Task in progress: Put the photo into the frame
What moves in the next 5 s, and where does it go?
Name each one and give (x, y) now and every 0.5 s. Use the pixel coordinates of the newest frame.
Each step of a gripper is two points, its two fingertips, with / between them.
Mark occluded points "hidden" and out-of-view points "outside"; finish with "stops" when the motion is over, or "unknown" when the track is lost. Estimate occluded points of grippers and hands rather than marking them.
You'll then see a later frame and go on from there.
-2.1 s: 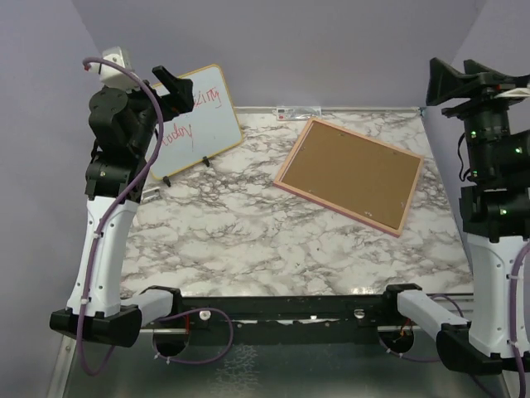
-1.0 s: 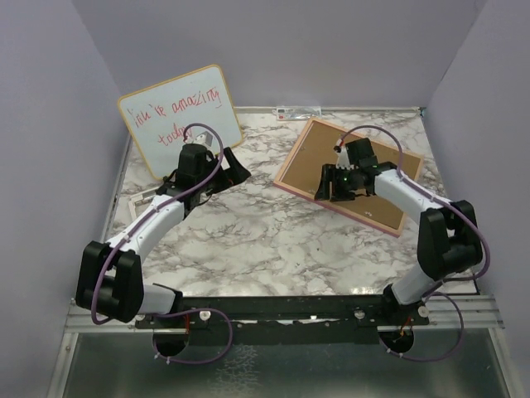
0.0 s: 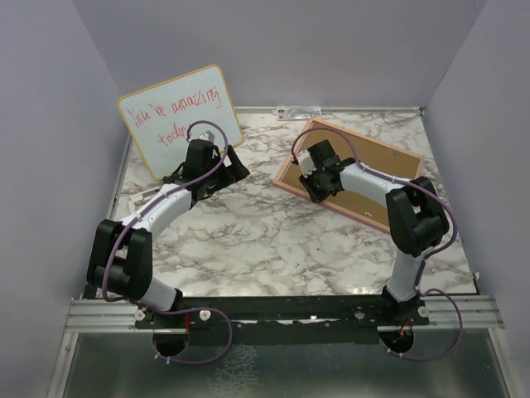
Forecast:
pink wooden picture frame: (351, 173) (351, 172) (350, 175) (346, 177) (346, 177) (347, 177) (349, 177) (349, 175) (348, 172) (351, 158) (360, 154)
brown backing board: (351, 173) (351, 172) (350, 175) (346, 177) (346, 177) (347, 177) (349, 177) (349, 175) (348, 172) (351, 158) (360, 156)
white photo sheet: hidden hidden hidden hidden hidden hidden hidden (348, 178) (346, 176) (349, 164) (354, 161)
robot's left gripper: (226, 183)/(248, 172) (231, 185)/(253, 174) (257, 186)/(276, 174) (273, 181)/(286, 170) (278, 171)/(282, 166) (281, 169)/(284, 163) (282, 167)/(285, 162) (282, 163)/(287, 152) (268, 156)/(281, 135) (254, 150)/(270, 131) (255, 165)/(270, 147)
robot's right gripper: (314, 200)/(317, 197) (315, 194)/(318, 192) (309, 188)/(311, 186) (300, 190)/(303, 188) (297, 188)/(301, 187) (295, 196)/(314, 184) (312, 194)/(322, 184) (316, 182)/(320, 177) (316, 172)/(321, 167) (332, 143)/(338, 139) (339, 130)/(346, 127)

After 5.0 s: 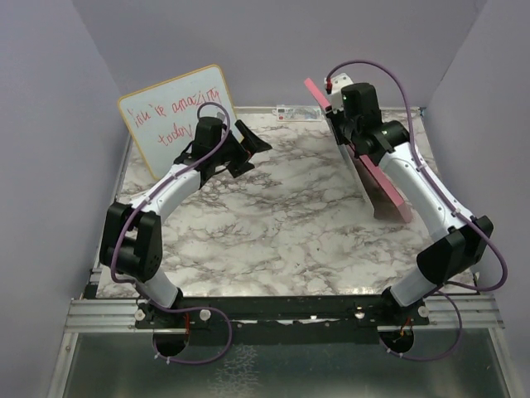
pink wooden picture frame: (360, 154) (359, 158) (353, 162) (349, 164) (350, 166) (350, 168) (347, 169) (341, 167) (340, 162) (339, 158) (337, 156)
brown backing board: (360, 156) (359, 158) (353, 162) (349, 164) (350, 166) (350, 168) (347, 169) (341, 167) (340, 162) (339, 158) (337, 156)
white photo sheet: (354, 161) (354, 164) (348, 167) (344, 168) (340, 170) (337, 171) (337, 171) (335, 169) (333, 165) (331, 162) (329, 161)
robot's left gripper: (254, 165)/(270, 147) (265, 171)/(280, 155) (297, 164)/(311, 158) (310, 186)/(327, 179) (316, 190)/(330, 181) (323, 193)/(331, 188) (319, 196)/(322, 194) (299, 189)/(301, 187) (298, 186)/(300, 184) (299, 180)/(302, 178) (298, 174)/(300, 172)
robot's right gripper: (338, 130)/(346, 127) (337, 130)/(343, 128) (326, 134)/(332, 133) (315, 136)/(321, 135) (313, 138)/(319, 137) (311, 141)/(317, 140) (304, 145)/(319, 145) (310, 164)/(329, 159) (291, 209)/(306, 192) (302, 201)/(313, 188) (316, 192)/(325, 183)

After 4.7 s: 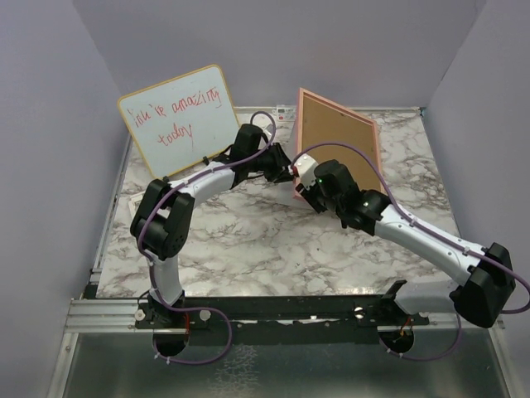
pink wooden picture frame: (339, 156) (336, 155) (335, 155) (334, 154) (332, 153) (330, 152) (333, 151) (335, 150) (345, 144) (356, 137) (358, 137)
brown backing board: (339, 156) (336, 155) (335, 155) (334, 154) (332, 153) (330, 152) (333, 151) (335, 150) (345, 144) (356, 138) hidden
white photo sheet: (330, 161) (328, 160) (328, 160) (326, 160) (322, 160) (312, 163) (312, 163) (310, 164) (306, 143) (301, 118) (300, 117)
robot's left gripper: (298, 176)/(301, 174) (296, 177)/(299, 175) (296, 177)/(298, 175) (296, 178)/(299, 176) (295, 167)/(298, 165) (293, 156)/(296, 154) (294, 153)/(297, 150) (292, 149)/(295, 145) (277, 126)/(289, 110) (232, 137)/(257, 130) (242, 153)/(264, 149)
robot's right gripper: (312, 193)/(321, 184) (320, 197)/(328, 188) (319, 184)/(321, 183) (311, 187)/(322, 178) (309, 173)/(328, 169) (297, 181)/(321, 167) (301, 187)/(321, 172) (314, 173)/(320, 168) (337, 150)/(345, 147) (353, 155)/(362, 153) (354, 161)/(363, 159)

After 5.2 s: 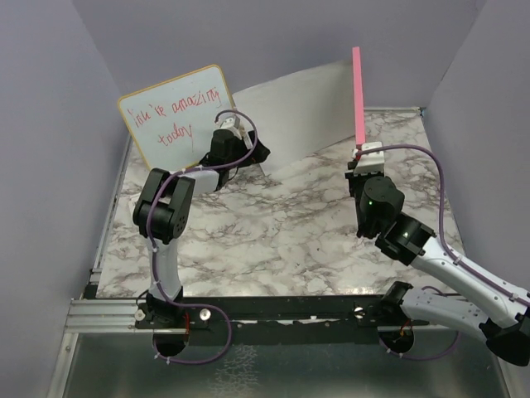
pink wooden picture frame: (359, 137) (362, 137) (362, 137) (363, 137) (363, 137) (362, 140) (366, 146) (369, 149) (372, 152) (375, 159) (378, 167)
brown backing board: hidden hidden hidden hidden hidden (362, 141) (367, 148) (371, 155) (375, 162) (378, 168) (381, 174)
white photo sheet: (299, 115) (298, 114) (298, 123) (292, 146) (269, 179) (255, 201) (253, 206) (253, 206) (253, 206) (255, 205) (259, 204)
clear glazing pane: hidden hidden hidden hidden hidden hidden (366, 148) (370, 155) (374, 161) (377, 167) (379, 173)
robot's left gripper: (247, 155)/(267, 150) (258, 154)/(271, 150) (265, 151)/(265, 151) (268, 172)/(268, 172) (225, 212)/(225, 212) (194, 216)/(215, 206) (248, 196)/(269, 187) (283, 184)/(303, 182) (309, 193)/(326, 211) (304, 184)/(325, 184) (311, 198)/(329, 198)
robot's right gripper: (356, 163)/(365, 162) (358, 167)/(367, 166) (359, 168)/(367, 167) (361, 167)/(370, 167) (359, 168)/(368, 167) (356, 166)/(364, 167) (362, 190)/(369, 194) (366, 193)/(372, 197) (366, 193)/(372, 197) (375, 208)/(379, 213) (382, 211)/(386, 215)

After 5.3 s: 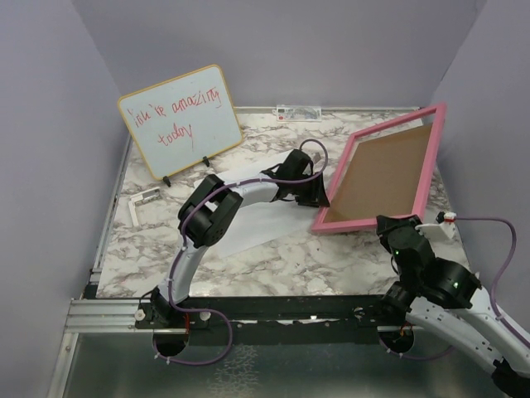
pink wooden picture frame: (380, 172) (375, 172) (367, 166) (363, 162) (363, 159) (358, 155) (342, 148) (320, 145) (298, 141) (280, 141) (271, 142)
brown backing board: (383, 178) (382, 187) (378, 197) (377, 201) stops
white photo sheet: (261, 203) (260, 196) (255, 192) stops
clear glazing pane: (381, 177) (378, 186) (373, 195) (371, 199) stops
robot's left gripper: (319, 205)/(328, 205) (323, 206)/(327, 206) (312, 197)/(315, 197) (308, 192)/(311, 191) (310, 192)/(313, 191) (310, 195)/(314, 194) (310, 196)/(313, 195) (295, 190)/(305, 186) (248, 165)/(272, 157) (234, 130)/(257, 116) (238, 108)/(257, 91)
robot's right gripper: (382, 217)/(386, 221) (382, 223)/(385, 228) (385, 230)/(392, 244) (387, 230)/(400, 252) (375, 207)/(392, 231) (368, 190)/(386, 207) (369, 170)/(373, 172) (348, 152)/(354, 152) (321, 154)/(326, 154) (290, 182)/(295, 181) (278, 185)/(283, 183)

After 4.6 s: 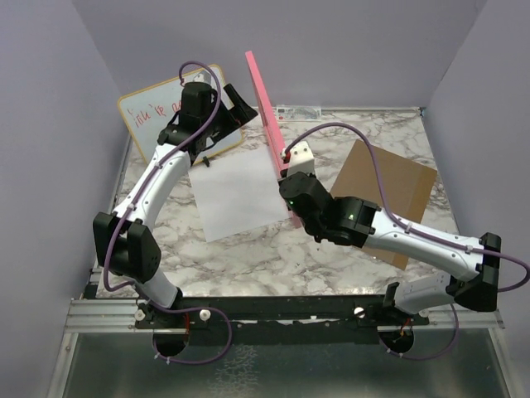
pink wooden picture frame: (277, 141) (269, 142) (261, 144) (258, 145) (259, 161) (262, 186) (262, 204) (260, 218) (263, 226) stops
white photo sheet: (253, 190) (253, 190) (253, 190) (253, 190) (253, 192) (257, 202) (260, 212) stops
robot's left gripper: (232, 127)/(254, 112) (239, 108)/(258, 91) (237, 112)/(244, 108) (236, 117)/(240, 115) (234, 129)/(238, 127) (234, 158)/(239, 157) (221, 183)/(226, 181) (196, 203)/(204, 199) (191, 199)/(205, 194) (179, 192)/(191, 186) (166, 183)/(176, 177)
robot's right gripper: (288, 183)/(293, 181) (276, 185)/(281, 183) (260, 185)/(264, 182) (246, 202)/(274, 182) (297, 162)/(318, 165) (308, 179)/(323, 187) (306, 182)/(322, 188) (307, 182)/(324, 188) (309, 181)/(326, 186) (304, 183)/(321, 188) (303, 184)/(319, 188)

